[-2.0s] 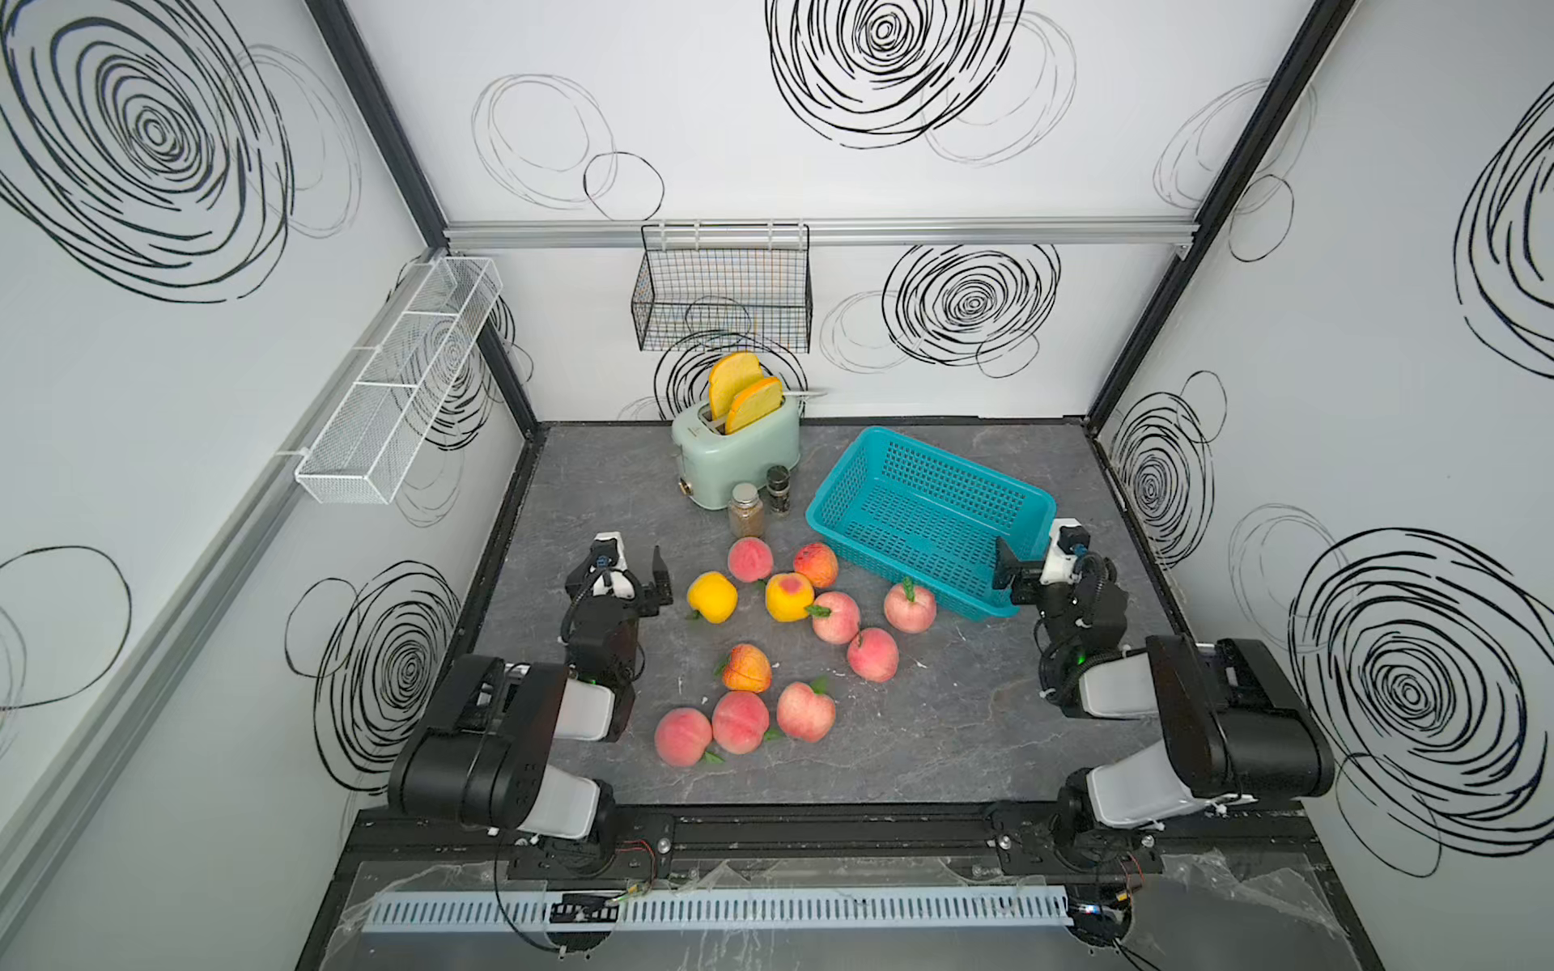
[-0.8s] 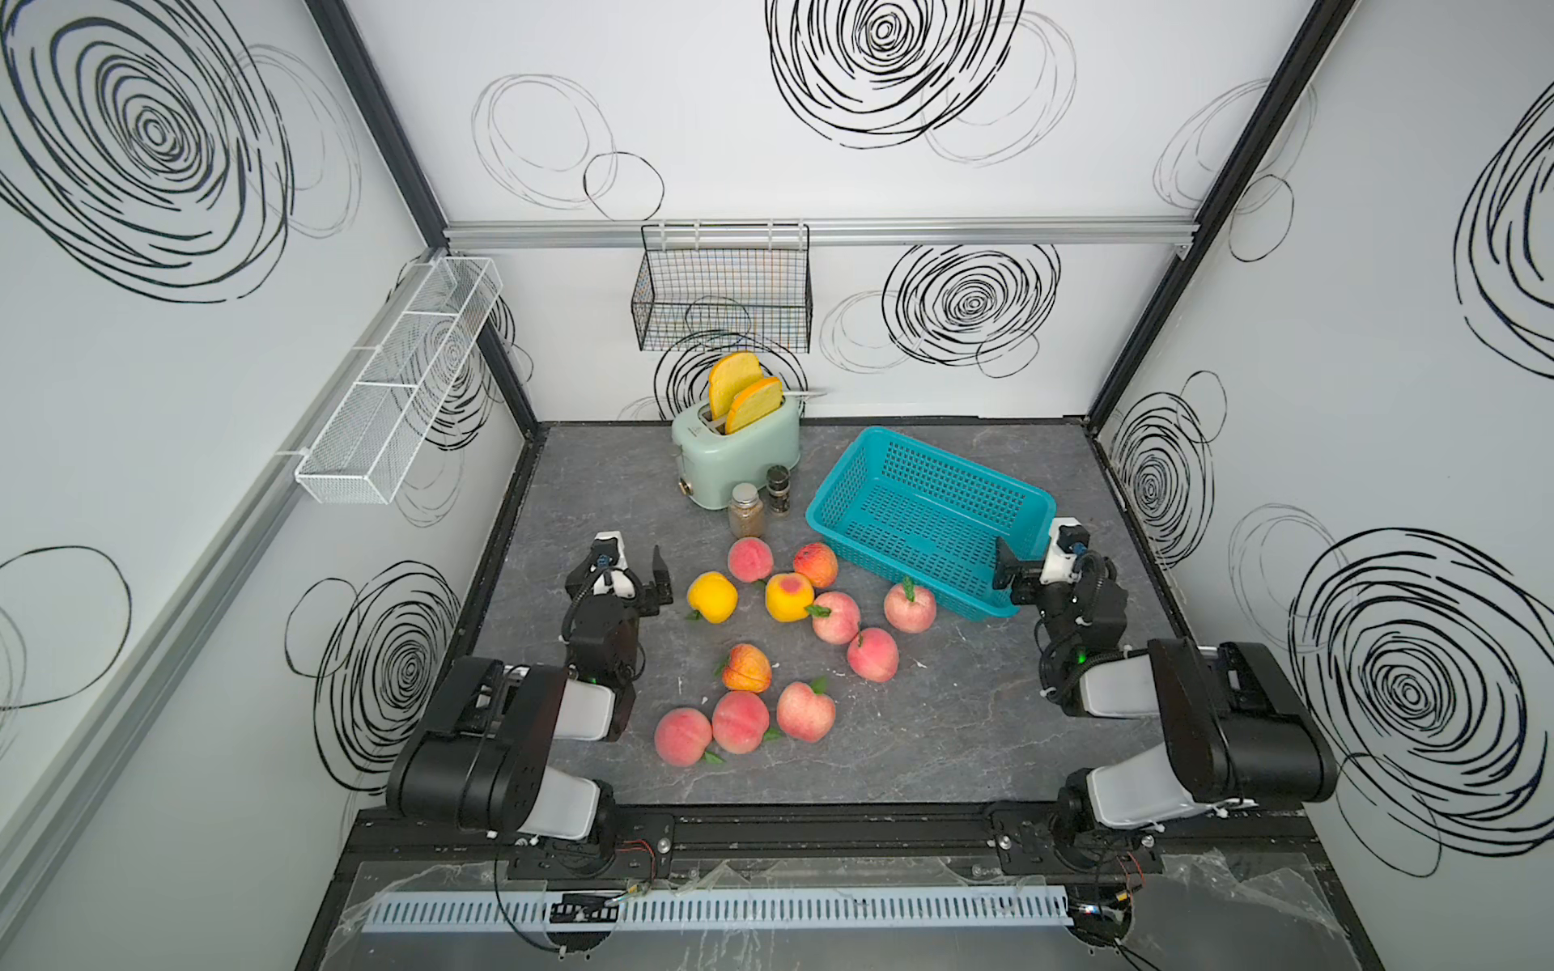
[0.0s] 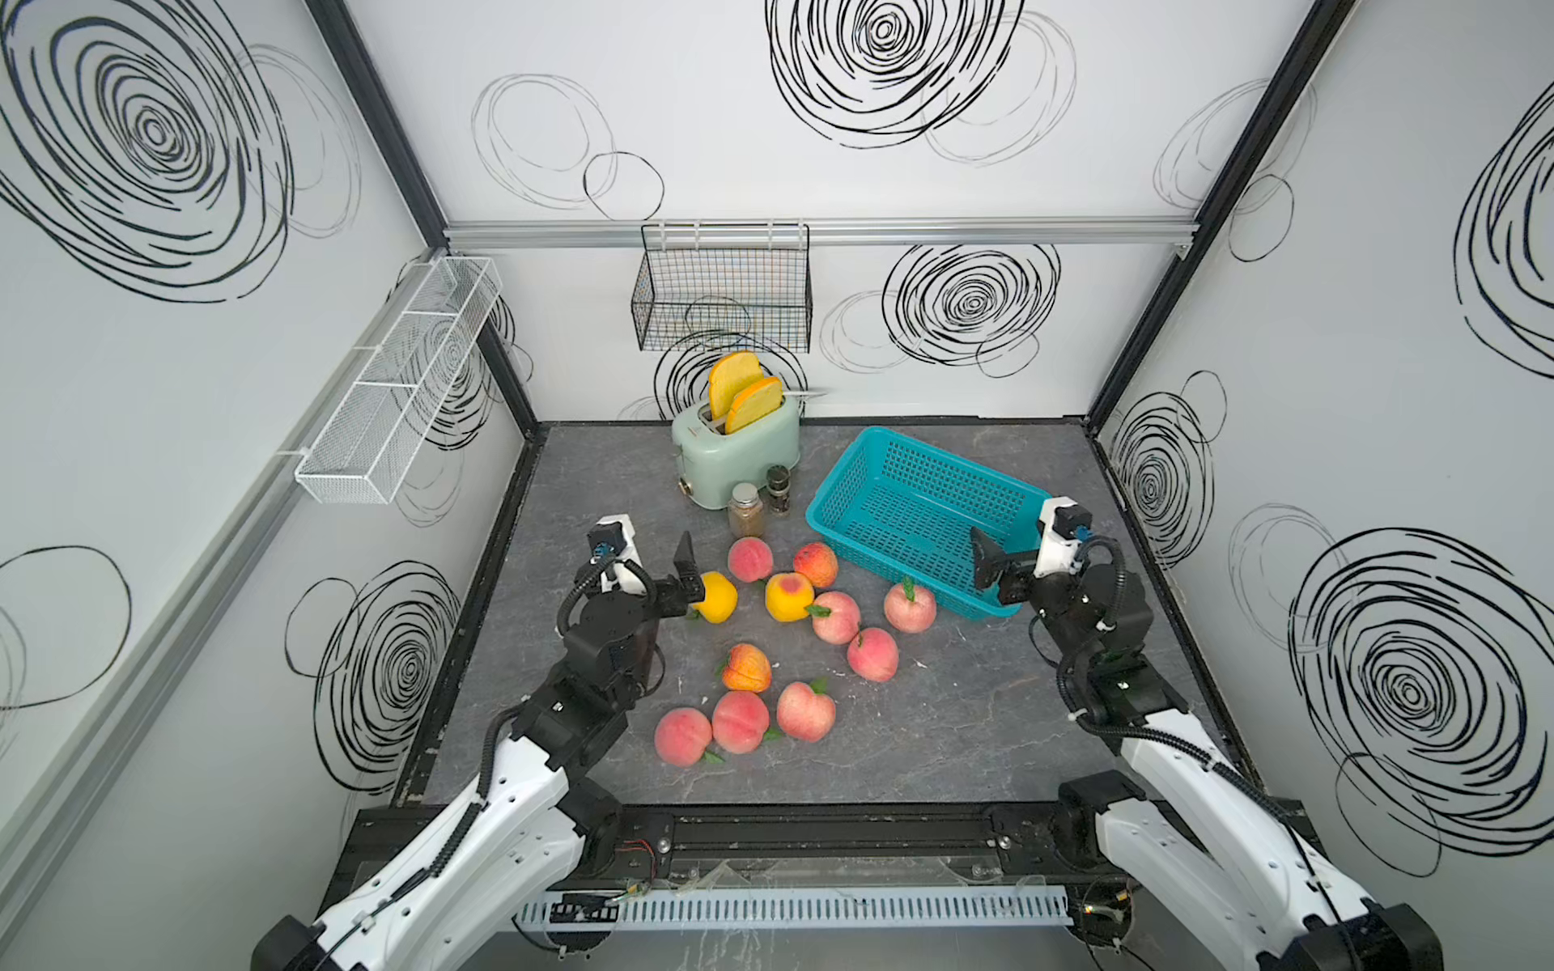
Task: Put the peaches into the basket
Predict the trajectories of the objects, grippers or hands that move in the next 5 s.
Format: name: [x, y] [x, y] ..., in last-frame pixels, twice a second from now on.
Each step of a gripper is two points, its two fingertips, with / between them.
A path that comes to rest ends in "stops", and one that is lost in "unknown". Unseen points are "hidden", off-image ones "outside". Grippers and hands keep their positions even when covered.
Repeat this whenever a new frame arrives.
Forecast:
pink peach: [872, 655] [872, 655] [872, 655] [872, 655] [872, 655] [872, 652] [873, 643] [879, 614] [890, 565] [901, 517] [901, 489]
left gripper: [617, 541]/[687, 532] [750, 592]/[796, 619] [793, 635]/[835, 660] [799, 639]/[838, 665] [796, 638]/[838, 665] [793, 640]/[834, 667] [789, 641]/[830, 668] [790, 632]/[829, 657] [798, 612]/[832, 634] [805, 593]/[834, 611] [817, 578]/[844, 595]
right gripper: [974, 527]/[1039, 522] [906, 592]/[962, 566] [869, 646]/[912, 615] [856, 661]/[895, 628] [850, 665]/[886, 631] [852, 663]/[884, 633] [854, 657]/[885, 628] [859, 627]/[891, 600] [870, 576]/[901, 553] [880, 525]/[911, 507] [881, 495]/[912, 479]

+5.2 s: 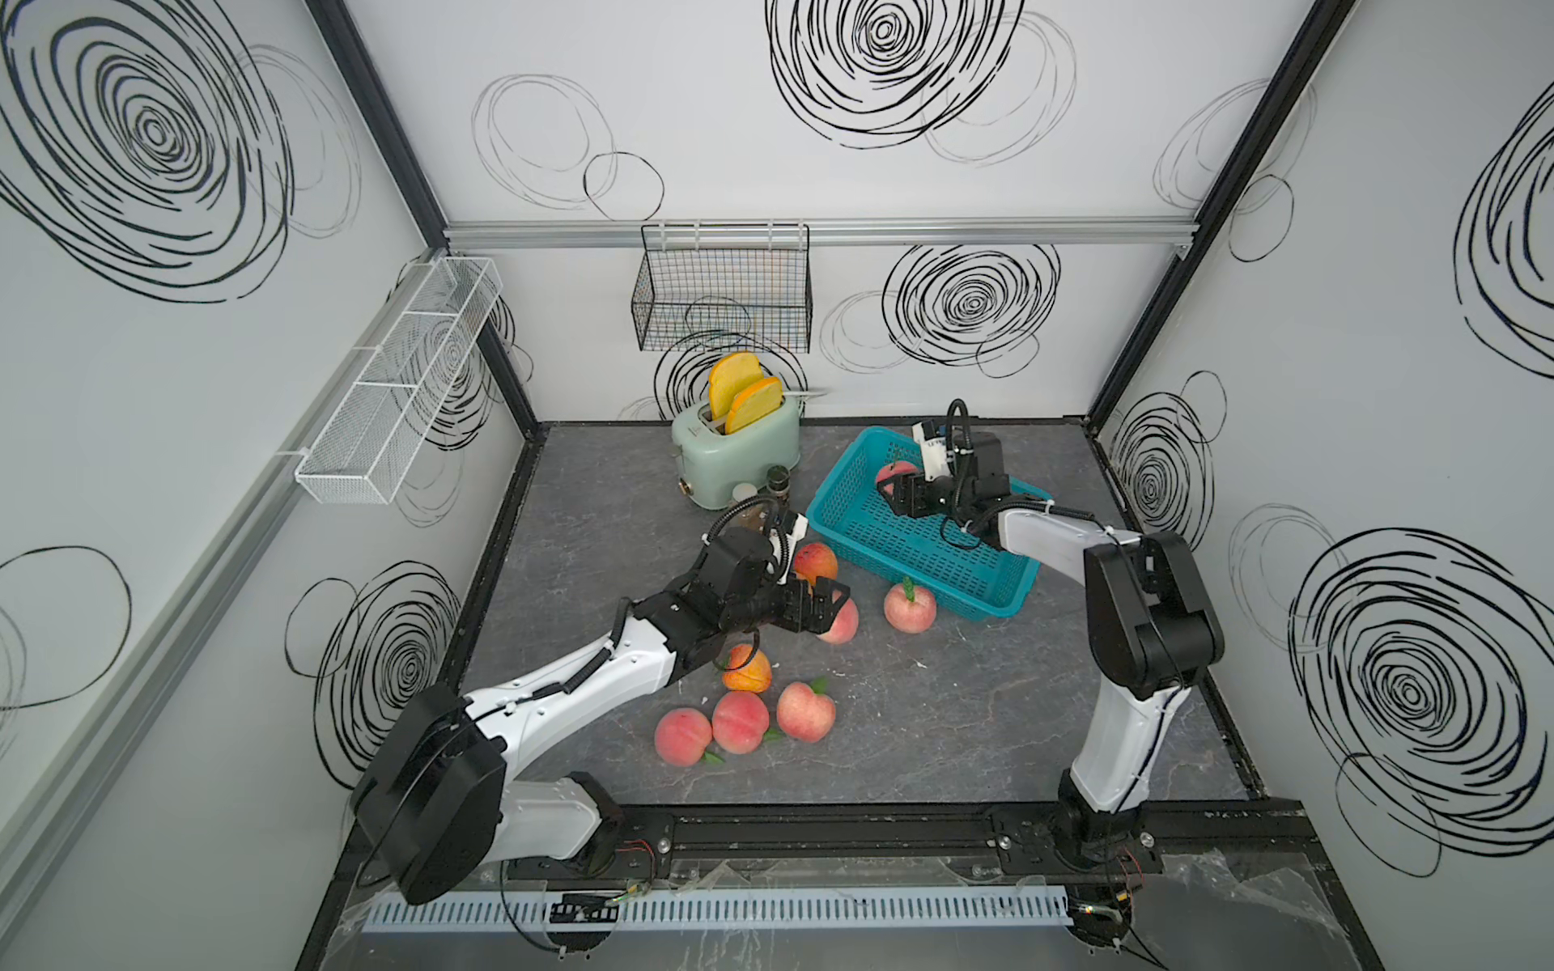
left gripper: [823, 573]/[850, 590] [824, 570]/[851, 585] [825, 566]/[852, 581] [825, 566]/[851, 580] [821, 563]/[847, 576] [803, 571]/[829, 583] [774, 593]/[801, 605] [736, 629]/[765, 642] [704, 655]/[733, 673] [687, 678]/[716, 701] [673, 698]/[705, 717]
right gripper: [879, 488]/[910, 473] [872, 485]/[904, 471] [866, 481]/[897, 469] [863, 482]/[894, 470] [860, 482]/[894, 466] [861, 479]/[895, 461] [858, 488]/[893, 468] [841, 552]/[880, 526] [832, 619]/[871, 574] [819, 678]/[844, 612] [818, 695]/[834, 622]

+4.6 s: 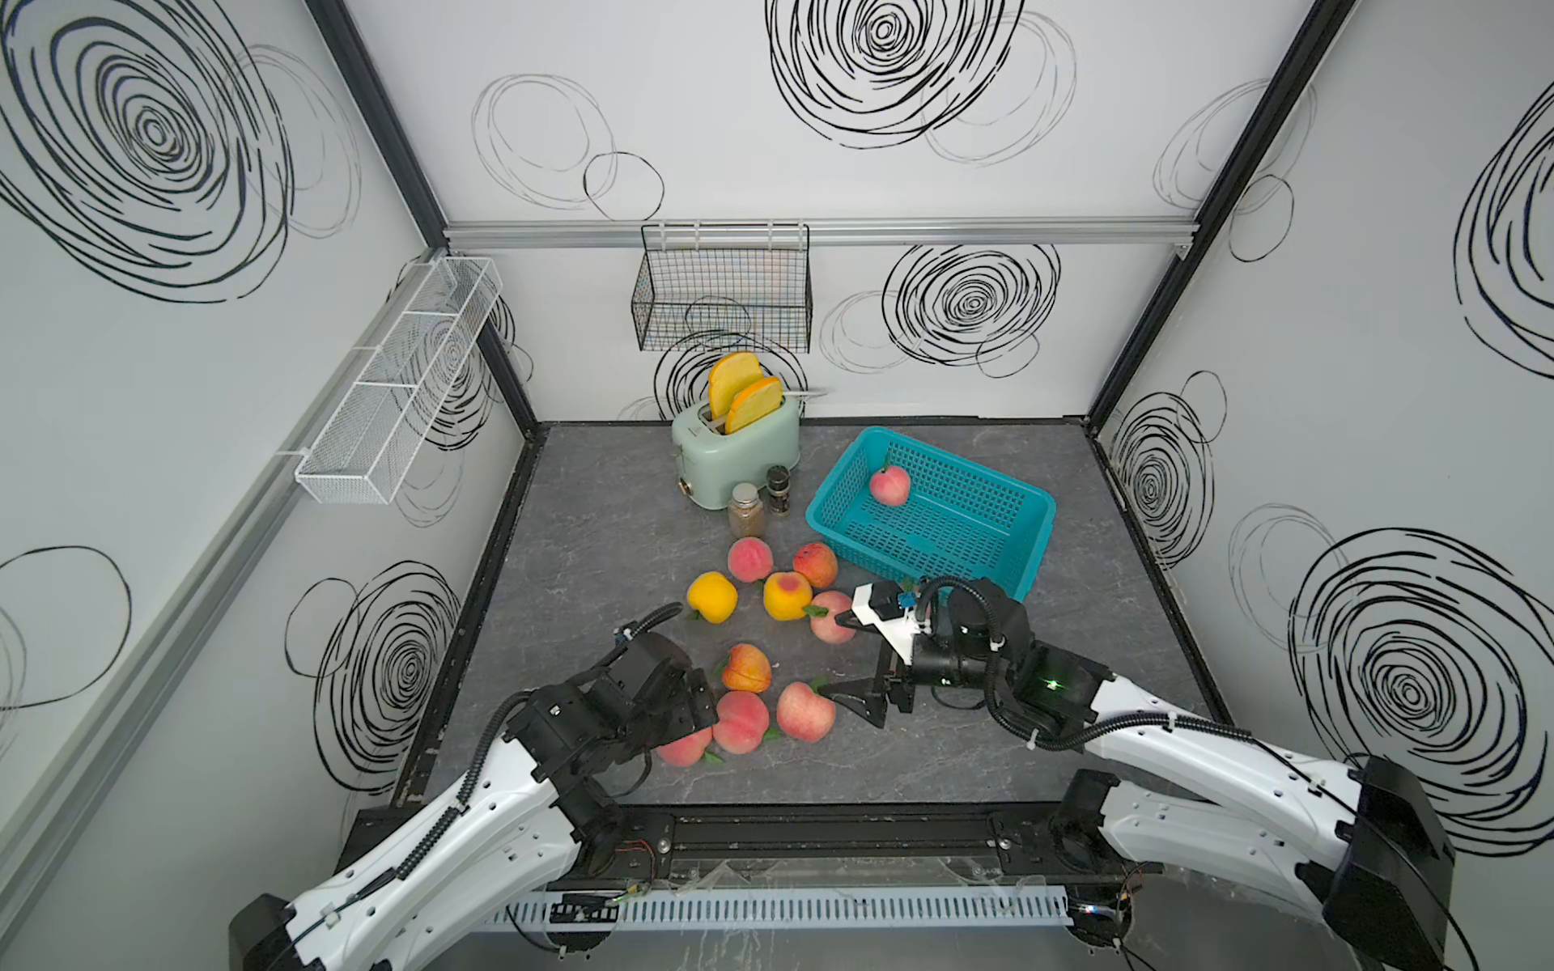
pink peach: [682, 736] [682, 736] [682, 736] [681, 733] [680, 731] [691, 694] [735, 666] [784, 635] [808, 617] [821, 614] [827, 616]
left gripper: [685, 682]/[714, 706] [670, 701]/[703, 719] [668, 710]/[704, 723] [669, 711]/[705, 723] [670, 711]/[707, 723] [687, 673]/[719, 691] [737, 640]/[762, 659] [791, 610]/[815, 624] [811, 593]/[833, 605] [823, 590]/[847, 606] [828, 591]/[854, 610]
right gripper: [816, 689]/[838, 619] [818, 696]/[833, 623] [820, 691]/[839, 622] [825, 681]/[847, 616] [830, 670]/[855, 609] [827, 664]/[855, 607] [829, 657]/[861, 601] [834, 653]/[864, 594] [824, 657]/[853, 598] [815, 648]/[842, 594] [815, 643]/[837, 595]

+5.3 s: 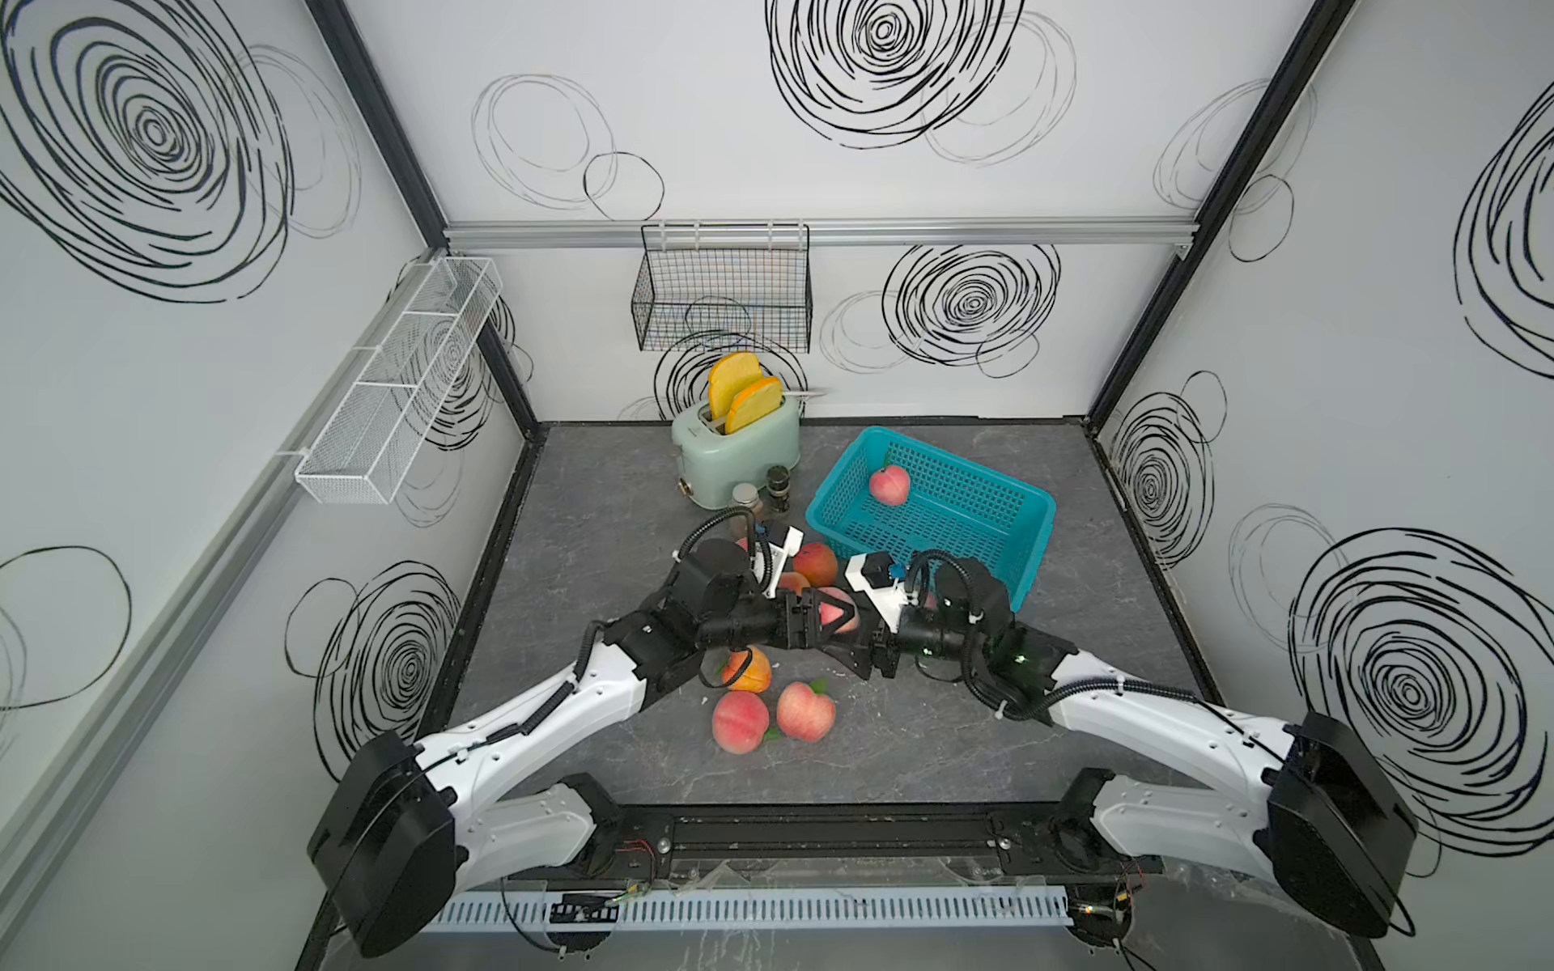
pink peach: [830, 617] [838, 601] [863, 548] [891, 500] [886, 503] [880, 506] stops
left gripper: [830, 592]/[857, 612] [822, 582]/[851, 611] [797, 564]/[824, 584] [789, 544]/[816, 556] [790, 538]/[818, 551] stops
right gripper: [816, 641]/[835, 597] [822, 624]/[844, 585] [844, 564]/[873, 536] [869, 512]/[901, 490] [865, 513]/[895, 493] [860, 514]/[890, 496] [856, 515]/[886, 498] [853, 517]/[884, 500] [852, 519]/[884, 498] [852, 516]/[885, 495] [855, 502]/[889, 483]

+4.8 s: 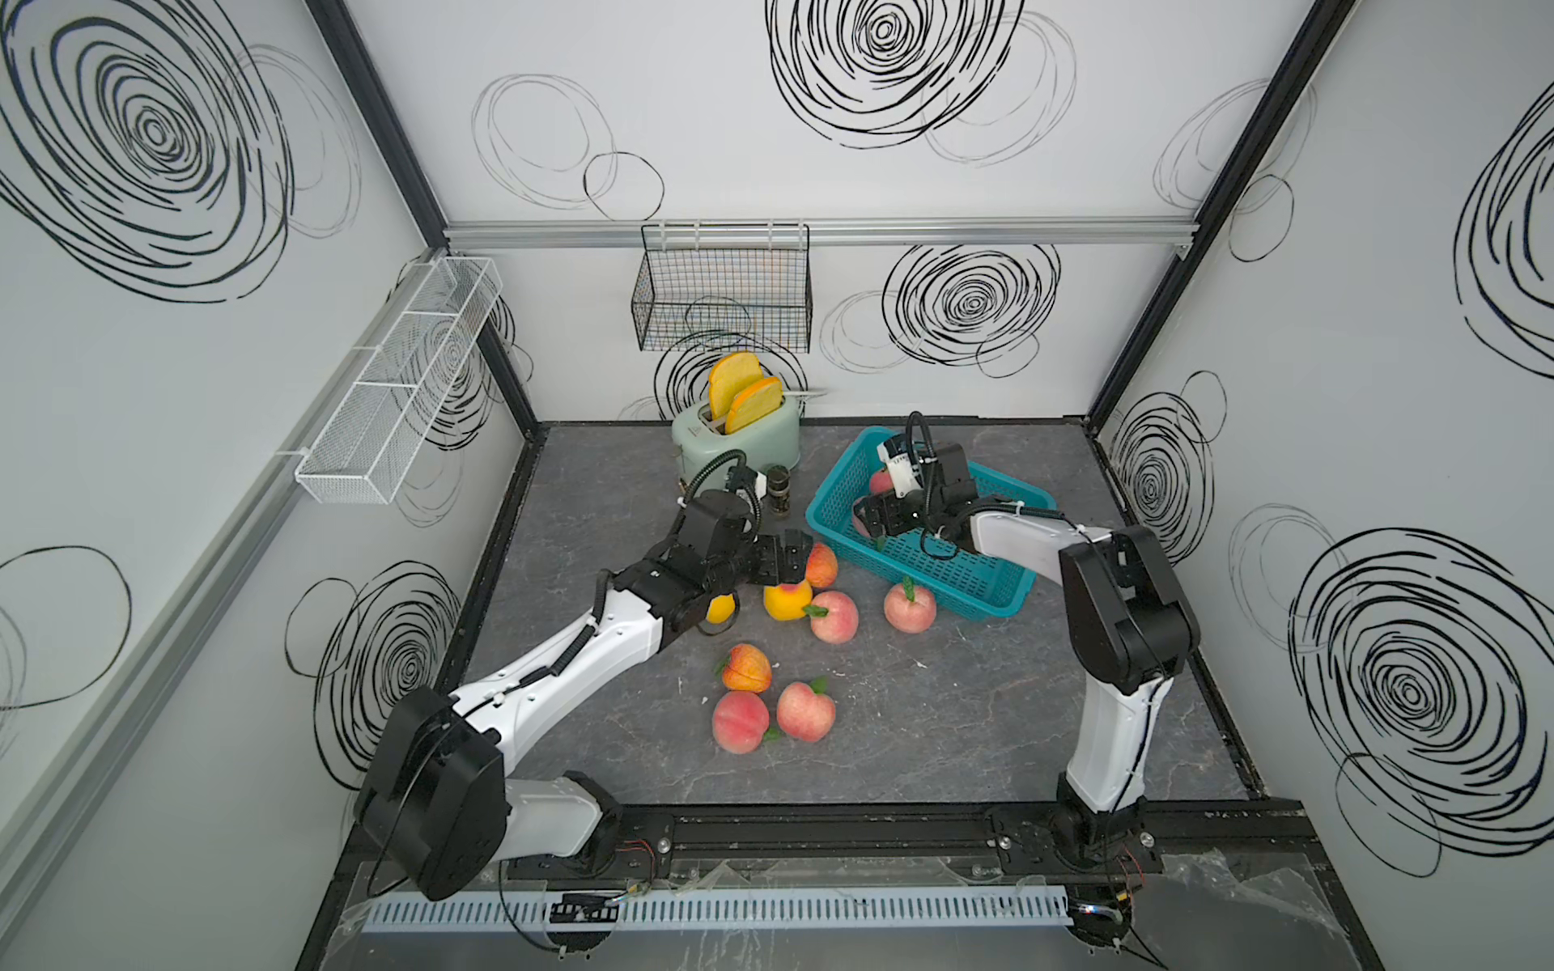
pink peach: [741, 721] [741, 721] [741, 721] [741, 721] [741, 721] [741, 721] [741, 721] [741, 721] [741, 721] [746, 711] [760, 683]
left gripper: [787, 529]/[816, 541] [778, 544]/[807, 556] [768, 591]/[797, 604] [759, 635]/[788, 650] [751, 662]/[780, 680] [743, 684]/[772, 706] [738, 698]/[767, 724] [738, 701]/[767, 728] [740, 702]/[765, 726] [747, 689]/[771, 713] [762, 659]/[786, 683]
right gripper: [852, 510]/[886, 490] [854, 505]/[889, 484] [840, 552]/[878, 527] [825, 602]/[866, 571] [812, 655]/[855, 617] [816, 676]/[855, 632] [818, 689]/[855, 641] stops

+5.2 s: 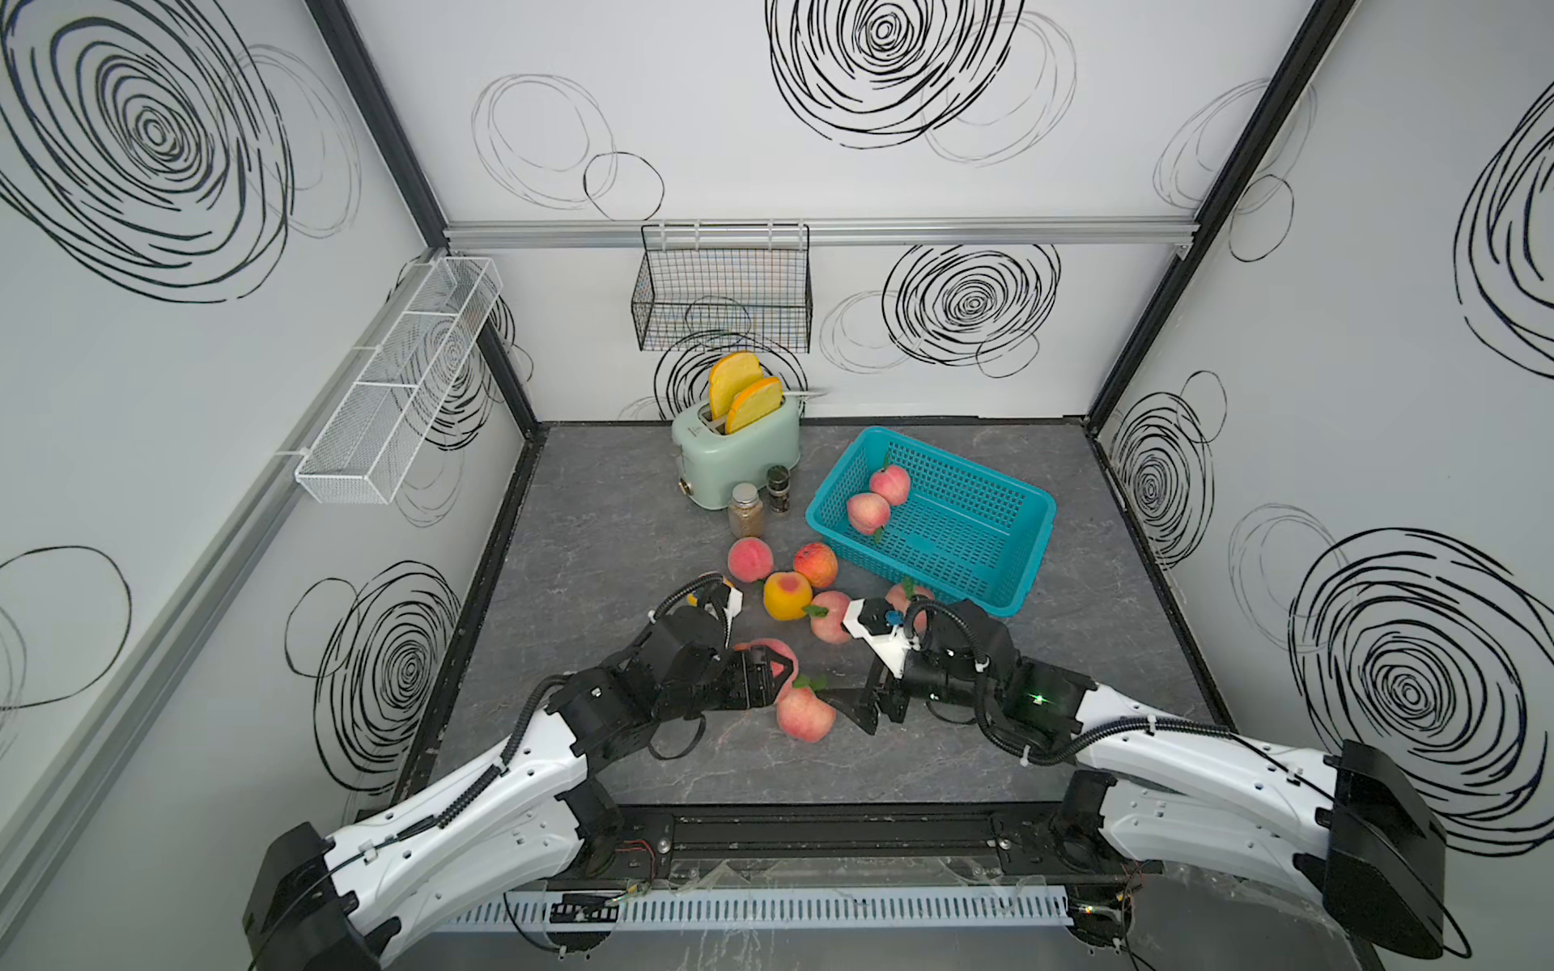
pink peach: [767, 668] [789, 658] [804, 658] [811, 655] [813, 658] [830, 624] [855, 586] [881, 547] [909, 508] [928, 488] [945, 483]
left gripper: [770, 643]/[794, 668] [789, 636]/[813, 658] [804, 638]/[828, 658] [811, 638]/[838, 658] [809, 631]/[840, 663] [794, 624]/[823, 643] [784, 617]/[813, 634] [776, 609]/[805, 623] [794, 587]/[821, 600] [820, 566]/[848, 579] [838, 553]/[864, 568]
right gripper: [813, 692]/[847, 634] [801, 692]/[830, 629] [796, 692]/[818, 629] [794, 689]/[816, 629] [799, 685]/[818, 638] [811, 653]/[838, 612] [833, 607]/[864, 574] [856, 561]/[891, 535] [883, 516]/[918, 497] [904, 491]/[938, 478] [920, 483]/[954, 473]

